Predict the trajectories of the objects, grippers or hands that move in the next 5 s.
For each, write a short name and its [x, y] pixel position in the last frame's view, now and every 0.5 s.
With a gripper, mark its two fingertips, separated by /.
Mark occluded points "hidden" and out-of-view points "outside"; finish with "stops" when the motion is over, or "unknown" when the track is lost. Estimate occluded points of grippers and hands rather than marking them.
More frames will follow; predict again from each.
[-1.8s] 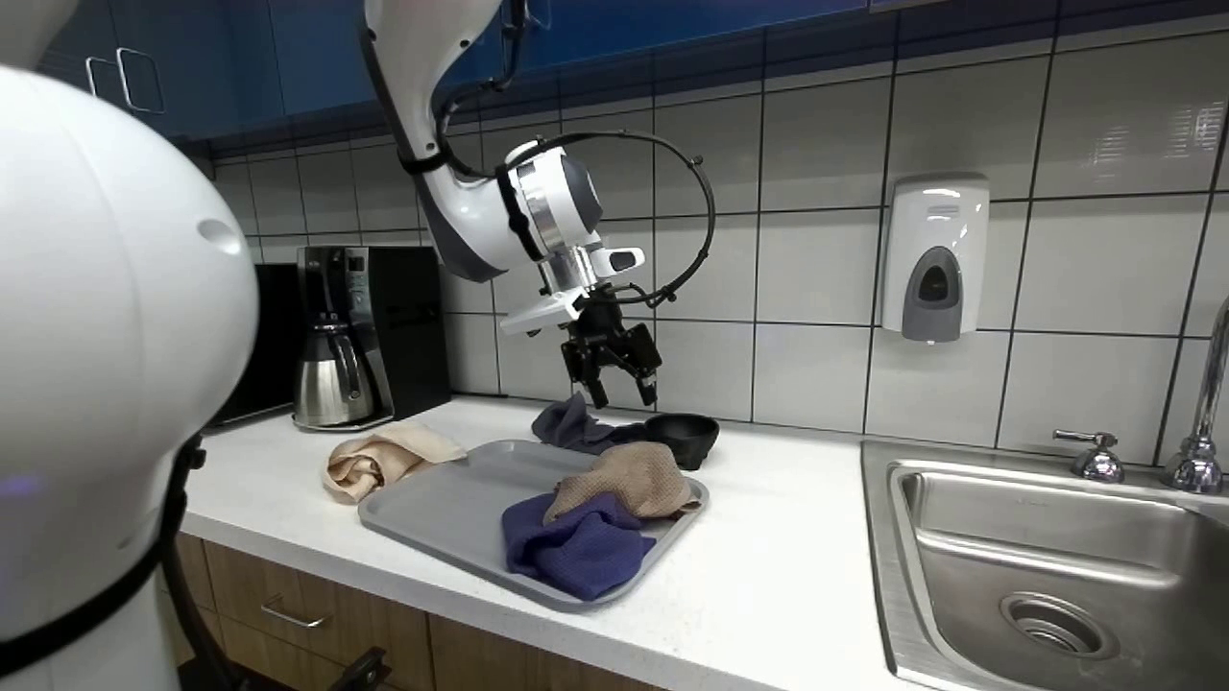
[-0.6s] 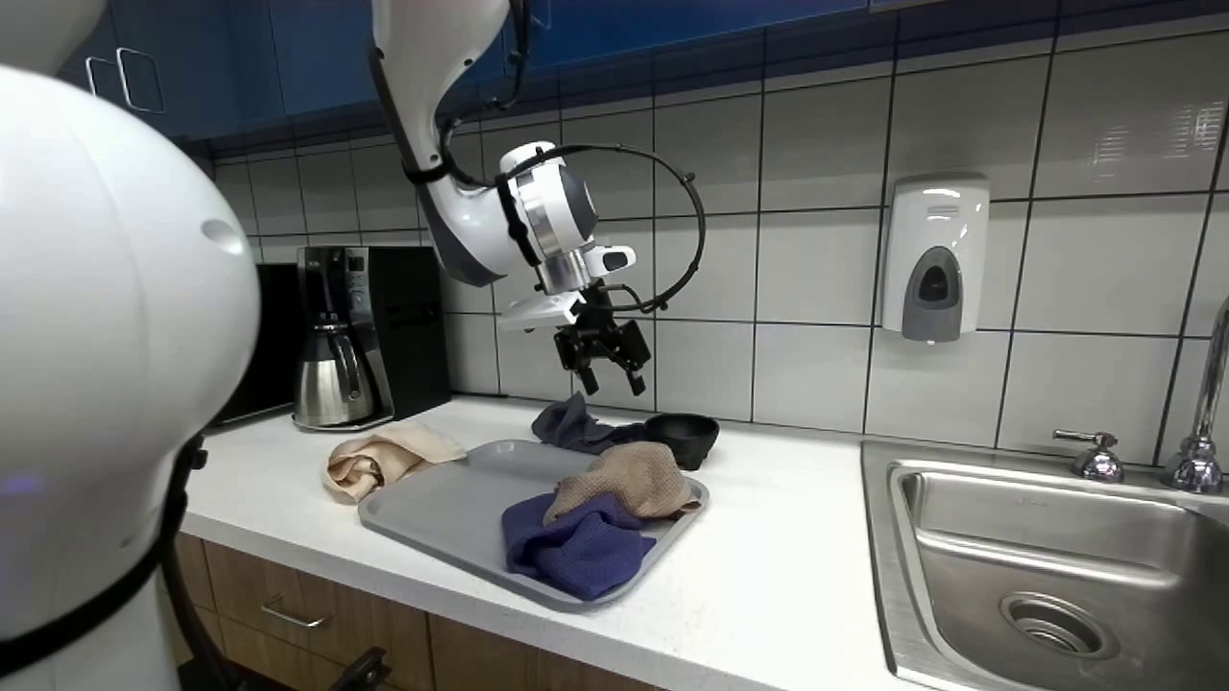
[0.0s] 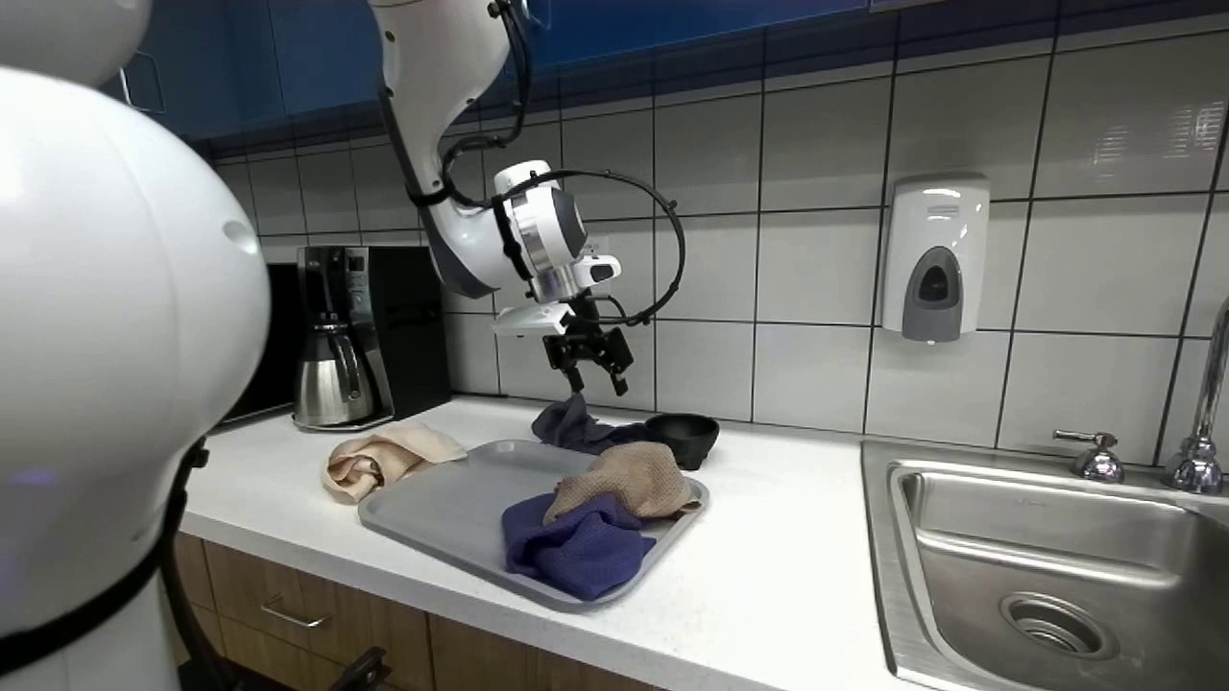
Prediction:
gripper: [622, 392]/[579, 391] [608, 392]/[569, 388] [604, 398]/[567, 393] [600, 407]/[563, 403] [604, 421]/[567, 418] [608, 432]/[571, 430] [613, 438]/[576, 435] [605, 439]/[586, 438] [599, 437]/[595, 437] [600, 432]/[596, 432] [600, 399]/[597, 399]

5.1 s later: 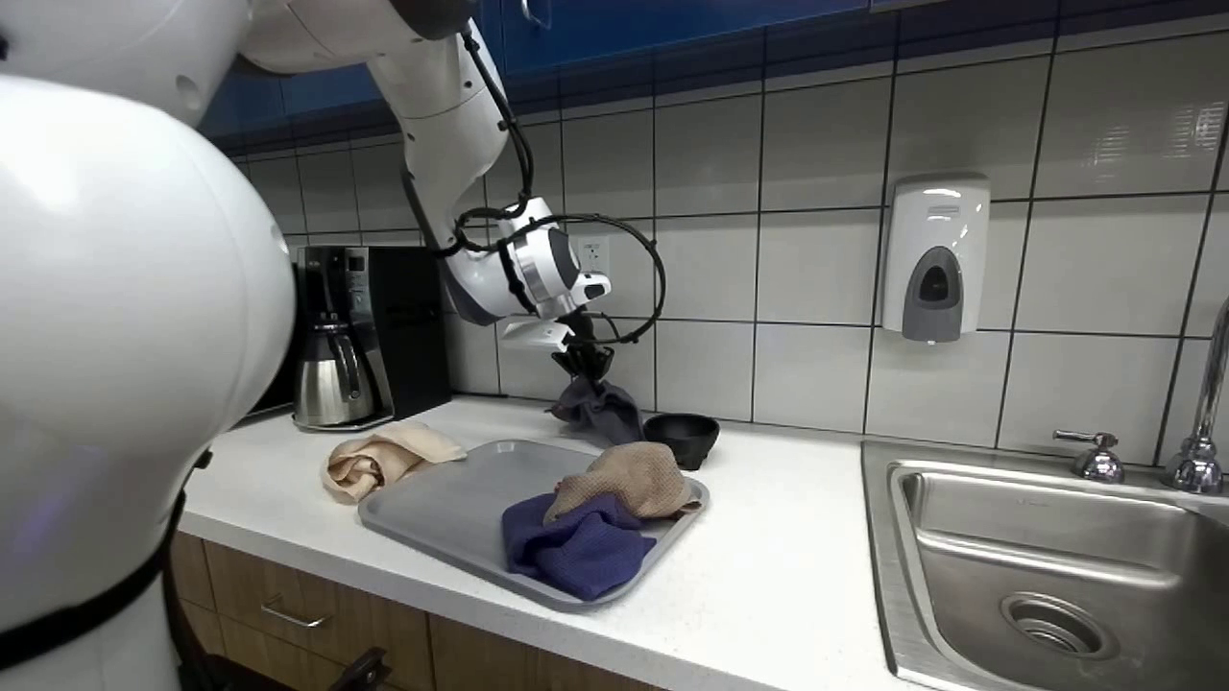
dark grey cloth: [597, 409] [596, 396] [594, 384] [588, 372] [581, 360] [561, 356] [544, 363] [531, 377] [531, 399] [535, 422] [534, 444]
gripper: [600, 393]/[597, 393] [596, 376]/[593, 375] [589, 358]/[586, 358] [582, 346]/[578, 346] [571, 328]/[567, 328] [553, 320]/[549, 320] [528, 324]/[524, 324] [514, 342]/[510, 342] [521, 364]/[517, 364] [528, 396]/[524, 396] [529, 421]/[525, 421]

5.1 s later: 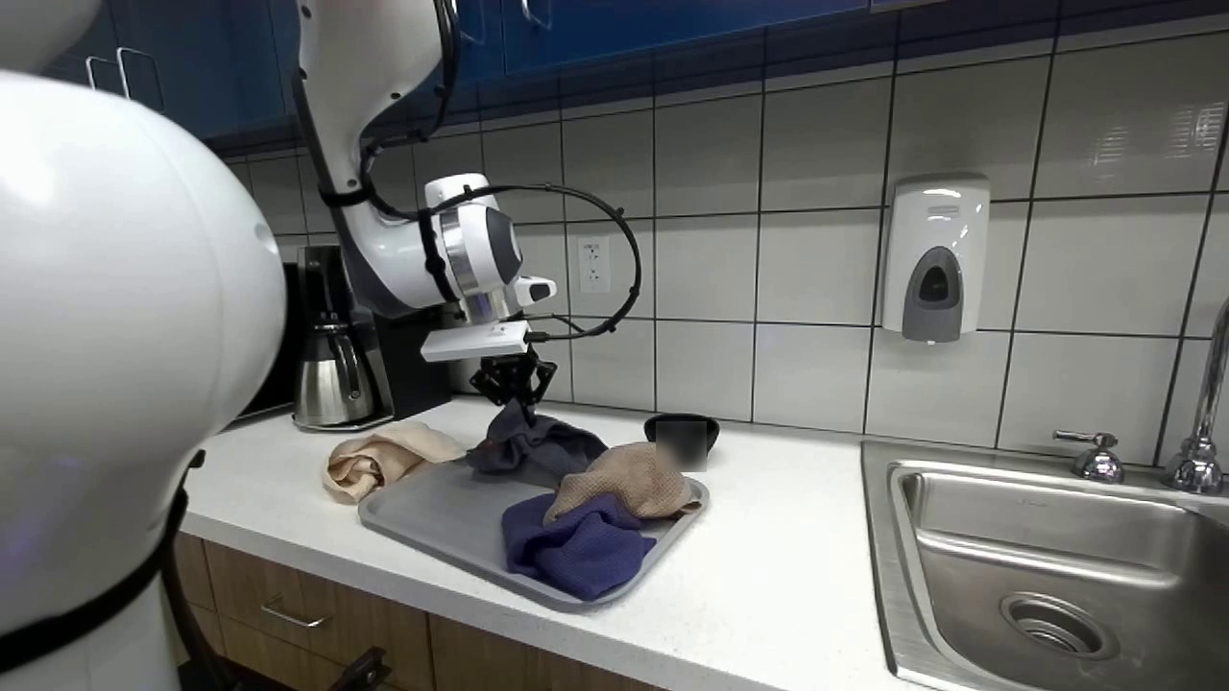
gripper: [530, 424]/[526, 425] [534, 445]/[530, 446] [546, 440]/[521, 444] [560, 406]/[508, 414] [560, 401]/[507, 410] [560, 401]/[507, 410] [560, 401]/[507, 410] [554, 403]/[501, 412] [512, 389]/[461, 397] [480, 389]/[429, 399] [454, 411]/[402, 421]

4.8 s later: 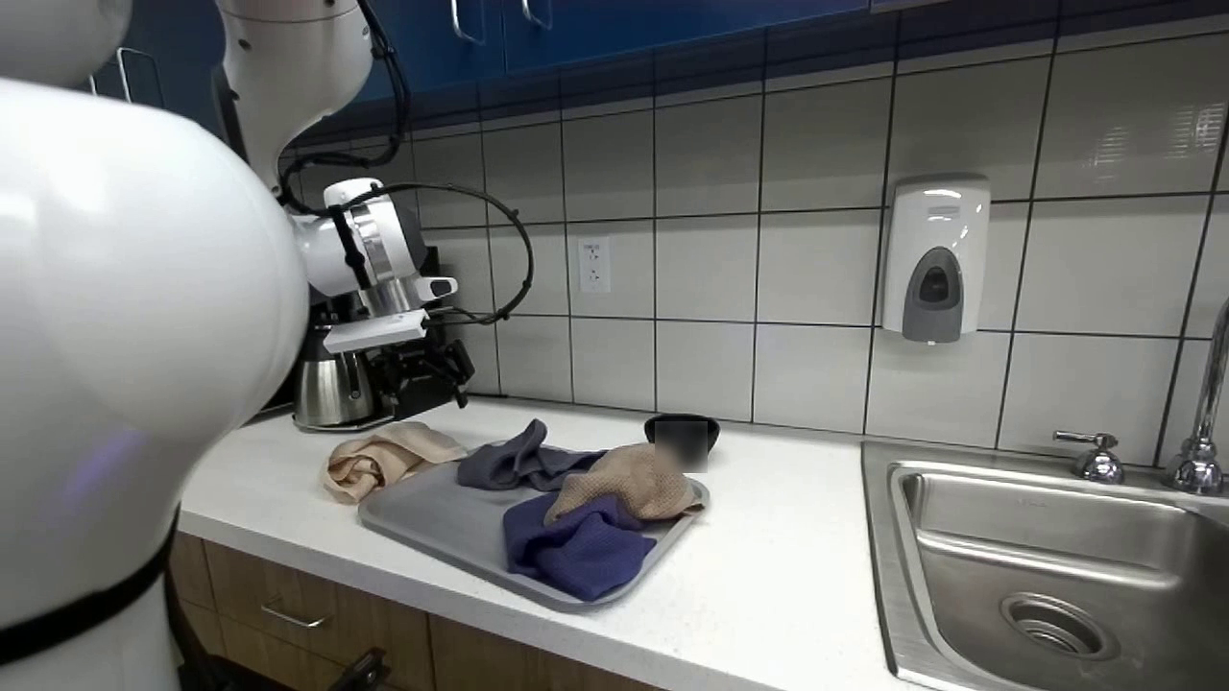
cream cloth: [388, 461] [388, 461] [388, 461] [388, 461] [388, 461] [386, 461] [386, 461] [390, 459] [391, 455] [390, 441] [386, 425]
gripper: [463, 403]/[412, 413] [438, 413]/[386, 423] [411, 410]/[358, 420] [406, 423]/[351, 435] [401, 436]/[343, 450] [395, 444]/[336, 460] [397, 454]/[338, 470] [398, 463]/[354, 475] [385, 466]/[375, 469] [396, 445]/[389, 447] [374, 418]/[367, 419]

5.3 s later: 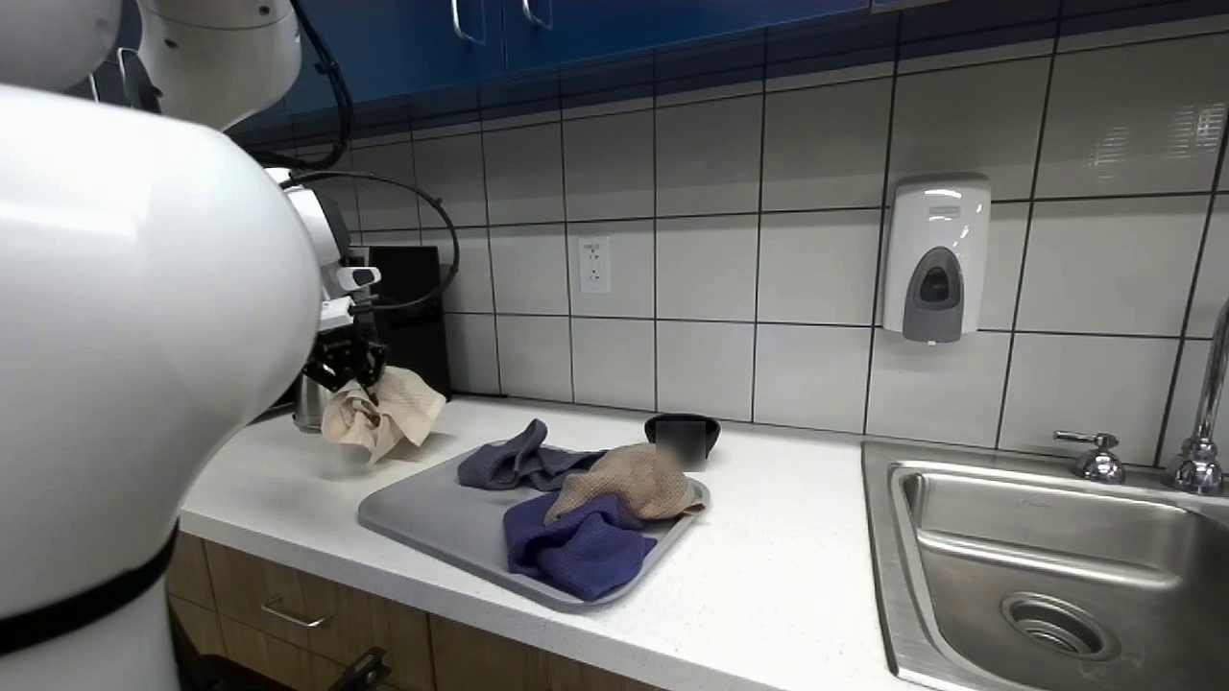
cream cloth: [382, 413] [393, 409] [415, 424] [438, 440] [461, 457] [463, 472] stops
gripper: [374, 405]/[367, 406] [384, 399]/[377, 401] [404, 413]/[397, 415] [428, 433]/[422, 435] [452, 453]/[446, 454] [455, 477]/[449, 478] [471, 480]/[458, 483] [471, 456]/[432, 466] [468, 427]/[423, 440] [470, 413]/[426, 424] [486, 412]/[437, 416]

